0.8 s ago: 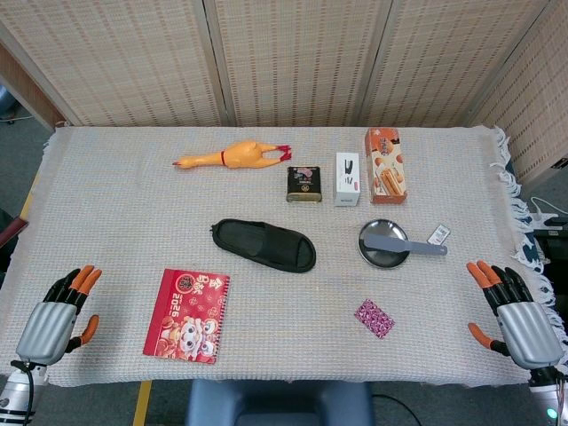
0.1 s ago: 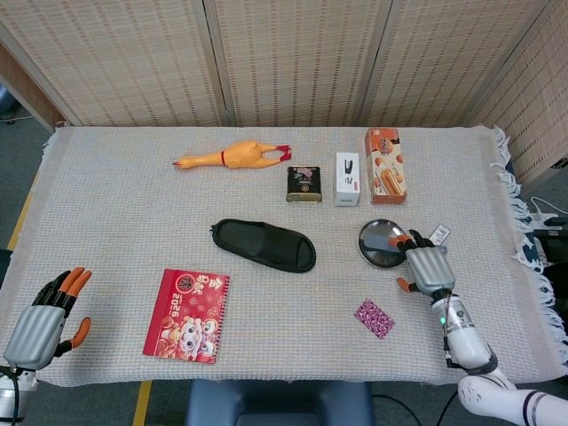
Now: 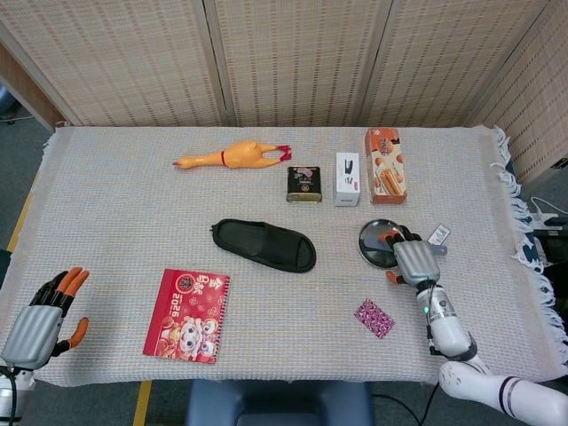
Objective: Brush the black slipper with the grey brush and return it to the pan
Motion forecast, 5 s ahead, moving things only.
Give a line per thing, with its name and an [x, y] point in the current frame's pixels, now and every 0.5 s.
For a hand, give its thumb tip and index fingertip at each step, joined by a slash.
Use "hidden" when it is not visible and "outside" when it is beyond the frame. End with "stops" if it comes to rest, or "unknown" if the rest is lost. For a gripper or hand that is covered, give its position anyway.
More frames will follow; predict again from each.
grey brush: [405, 245] [406, 247] [406, 248] [405, 248] [402, 248] [386, 243] [349, 235] [316, 241] [302, 245] [314, 244] [303, 244]
right robot hand: [388, 272]/[379, 237] [385, 260]/[379, 228] [388, 255]/[384, 225] [386, 255]/[385, 229] [381, 253]/[382, 231] [365, 248]/[365, 227] [329, 242]/[327, 220] [294, 250]/[292, 229] [282, 253]/[279, 232] [294, 252]/[291, 231] [283, 253]/[279, 231]

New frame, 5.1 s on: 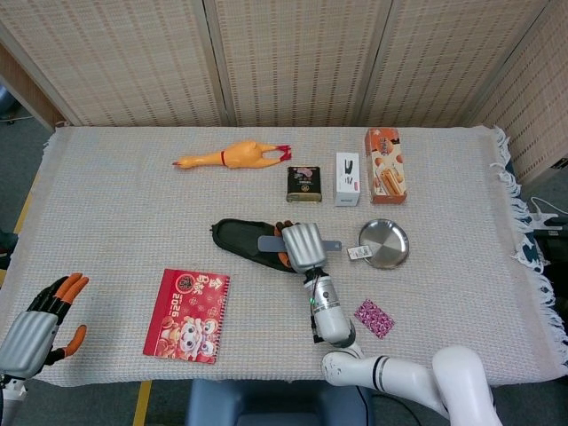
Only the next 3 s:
grey brush: [299, 244] [317, 244] [330, 232] [384, 234] [413, 247] [409, 251] [405, 244]
left robot hand: [83, 327]/[87, 279] [86, 327]/[91, 280] [85, 327]/[90, 280] [92, 326]/[97, 280] stops
right robot hand: [280, 253]/[275, 232] [296, 252]/[293, 232] [310, 240]/[306, 218] [362, 243]/[358, 220] [392, 256]/[387, 234] [390, 260]/[386, 239] [392, 256]/[382, 222]

